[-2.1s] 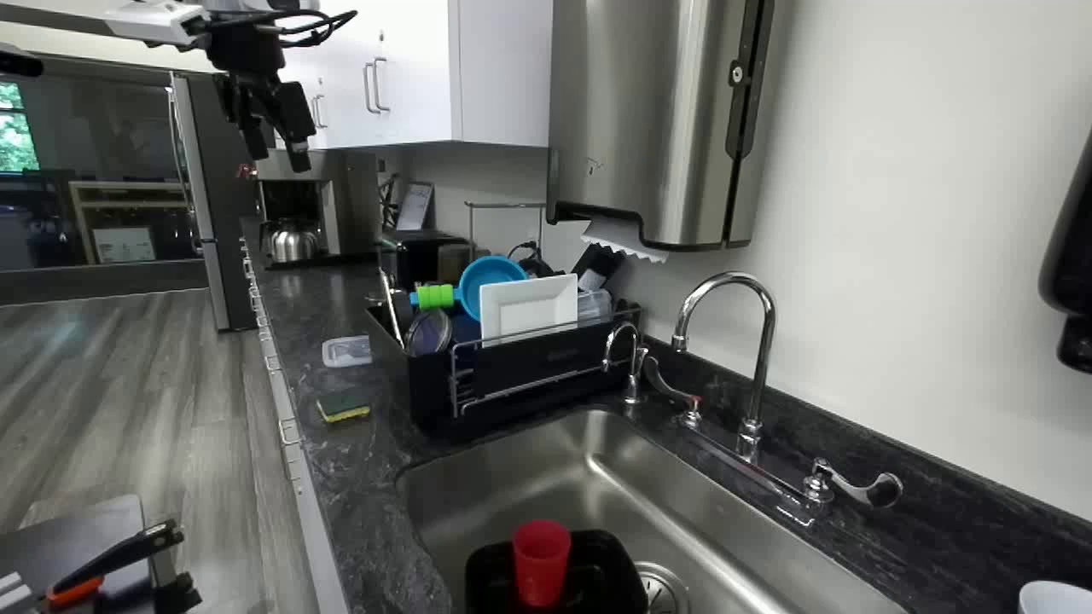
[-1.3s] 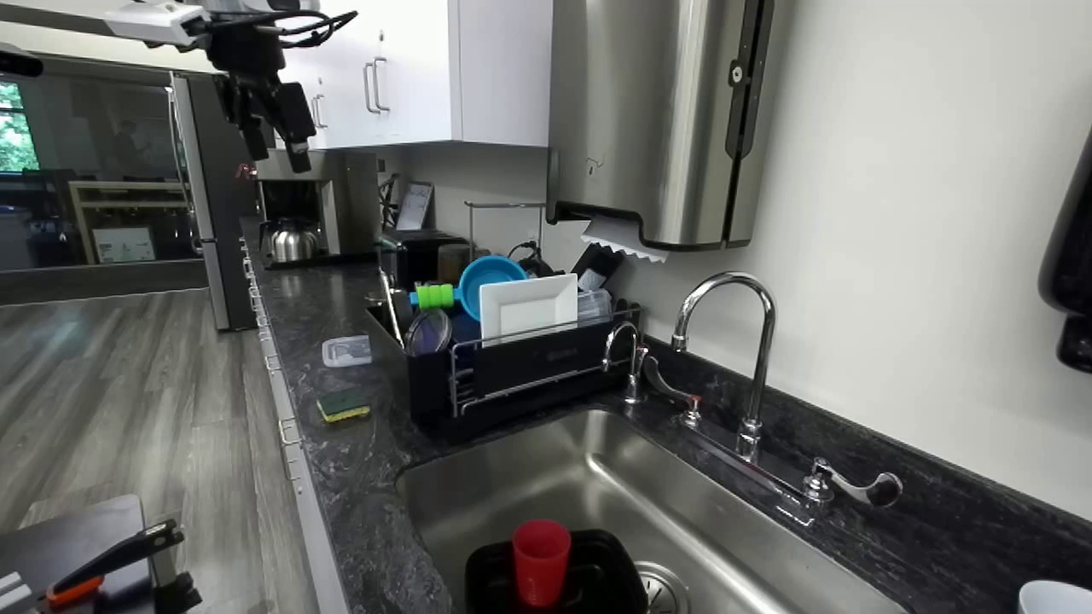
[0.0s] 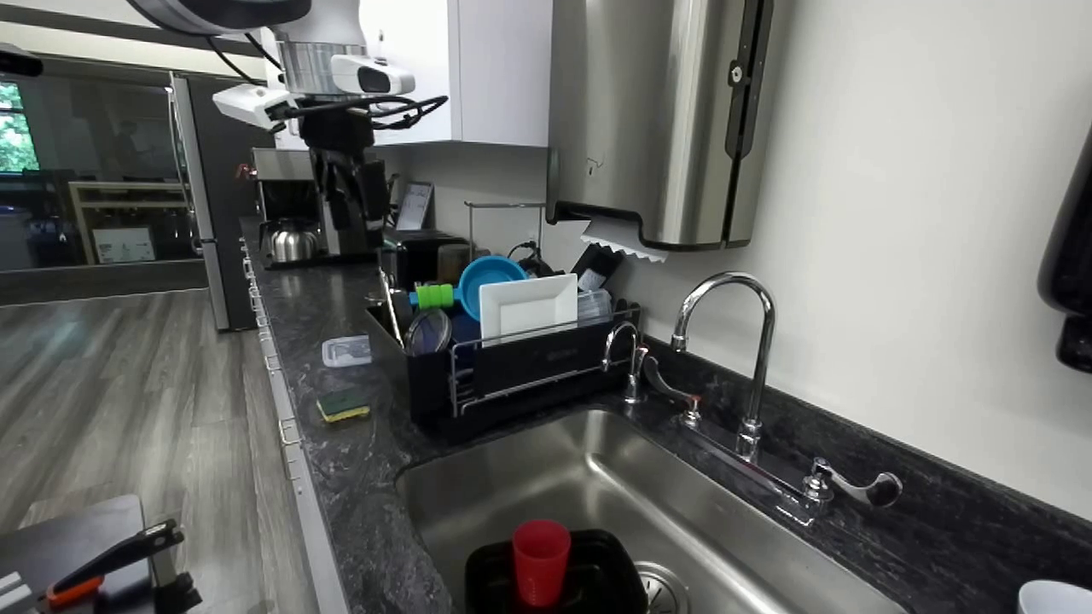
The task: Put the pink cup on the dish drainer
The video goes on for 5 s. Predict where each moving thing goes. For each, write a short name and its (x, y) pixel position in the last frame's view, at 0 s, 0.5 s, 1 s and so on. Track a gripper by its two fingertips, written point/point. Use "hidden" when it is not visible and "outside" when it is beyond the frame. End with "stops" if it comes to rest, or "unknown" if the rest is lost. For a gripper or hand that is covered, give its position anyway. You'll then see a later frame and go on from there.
gripper: (377, 245)/(345, 229) (397, 258)/(367, 242) (410, 310)/(381, 291) (417, 364)/(392, 339) (418, 366)/(393, 340) (432, 451)/(409, 417) (487, 494)/(460, 458) (516, 534)/(487, 494) (534, 557)/(505, 515) (563, 566)/(532, 523) (581, 583)/(548, 538)

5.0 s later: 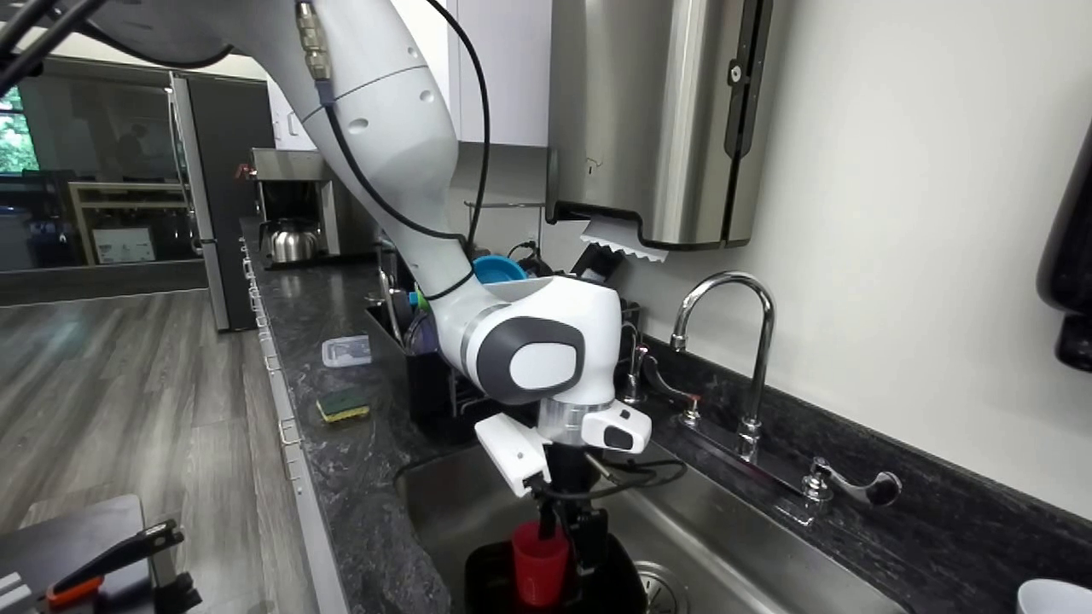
pink cup: (541, 563) (541, 563) (541, 563) (541, 563) (541, 563) (541, 563) (543, 568) (541, 538) (523, 521) (509, 506) (507, 467)
gripper: (581, 583)/(548, 538) (579, 583)/(546, 538) (560, 604)/(529, 558) (567, 598)/(535, 553) (568, 605)/(536, 559) (563, 605)/(546, 582) (558, 588)/(557, 585) (557, 558)/(556, 556) (540, 536)/(538, 534) (526, 530)/(524, 528) (528, 483)/(526, 481)

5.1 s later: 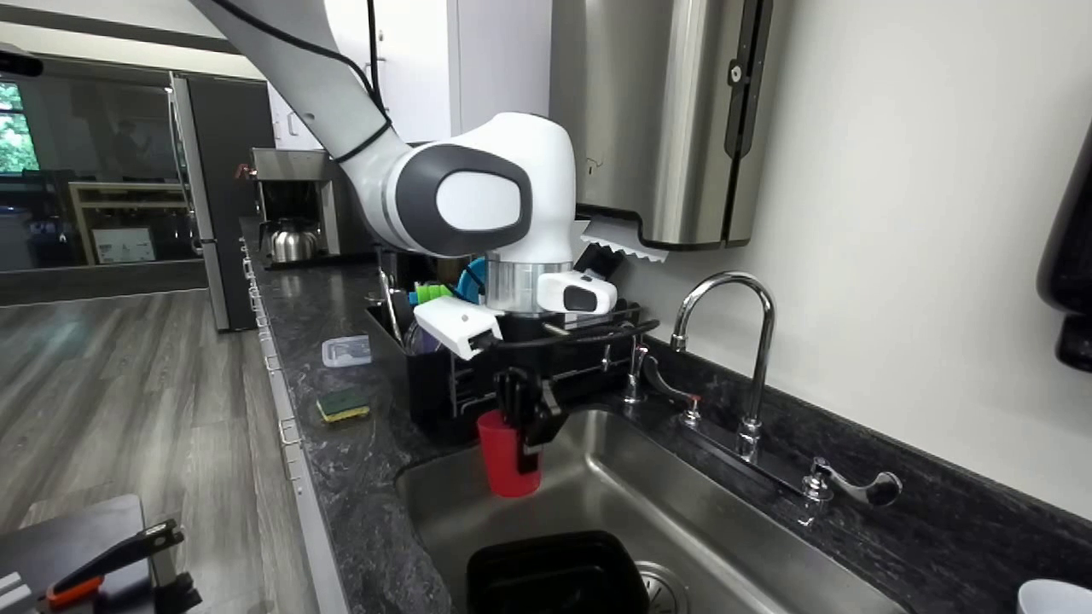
pink cup: (508, 454) (516, 411) (524, 380) (524, 380) (526, 368) (523, 318) (487, 255) (447, 213) (418, 216) stops
gripper: (530, 469)/(528, 467) (536, 424)/(534, 423) (544, 393)/(542, 391) (544, 393)/(542, 391) (545, 392)/(542, 391) (553, 316)/(551, 315) (525, 245)/(523, 245) (463, 218)/(461, 218) (441, 228)/(438, 227) stops

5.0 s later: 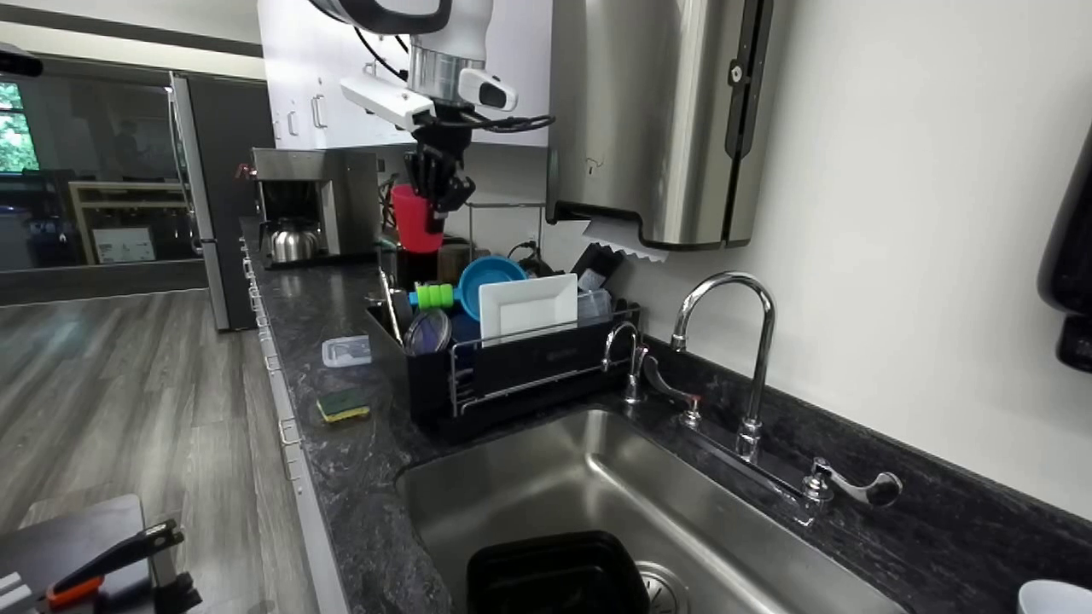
pink cup: (418, 218) (422, 223) (416, 234) (418, 244) (421, 252) (420, 250) (414, 237) (413, 237) (424, 260) (428, 279) (428, 284)
green sponge brush: (435, 297) (435, 297) (435, 297) (436, 296) (437, 295) (438, 295) (448, 296) (465, 305) stops
gripper: (437, 232)/(435, 231) (442, 236)/(440, 235) (435, 249)/(433, 247) (432, 259)/(430, 257) (439, 266)/(438, 265) (440, 266)/(438, 264) (434, 247)/(432, 246) (434, 246)/(433, 245) (445, 268)/(443, 268) (453, 288)/(451, 287) (455, 292)/(453, 291)

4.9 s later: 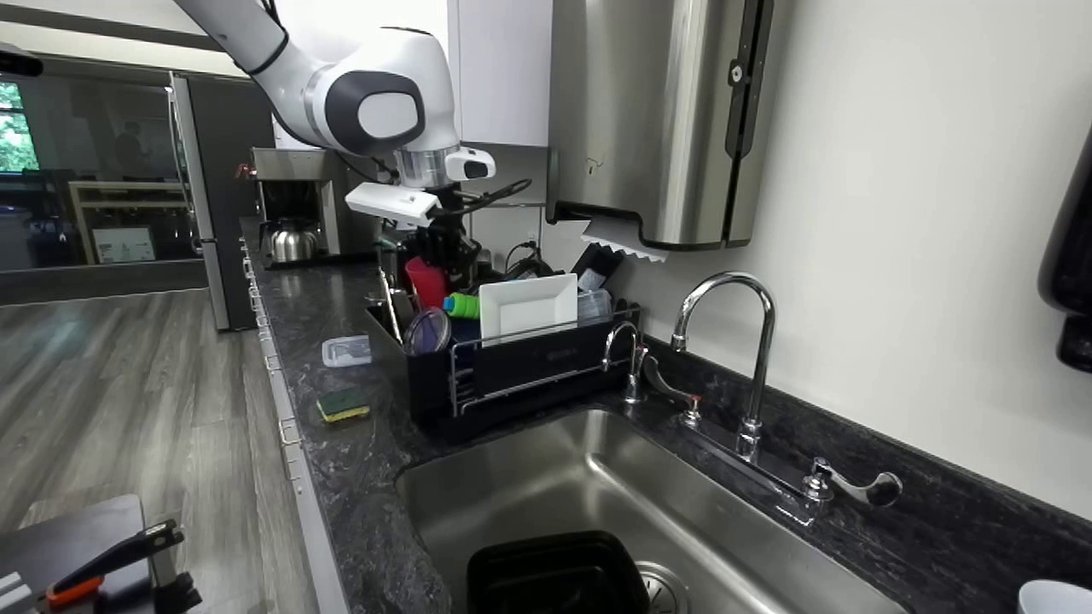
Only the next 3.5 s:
gripper: (455, 291)/(453, 291) (456, 295)/(454, 295) (465, 298)/(447, 294) (477, 287)/(437, 281) (487, 251)/(443, 249) (522, 209)/(474, 211) (567, 216)/(516, 218) (583, 256)/(534, 255)

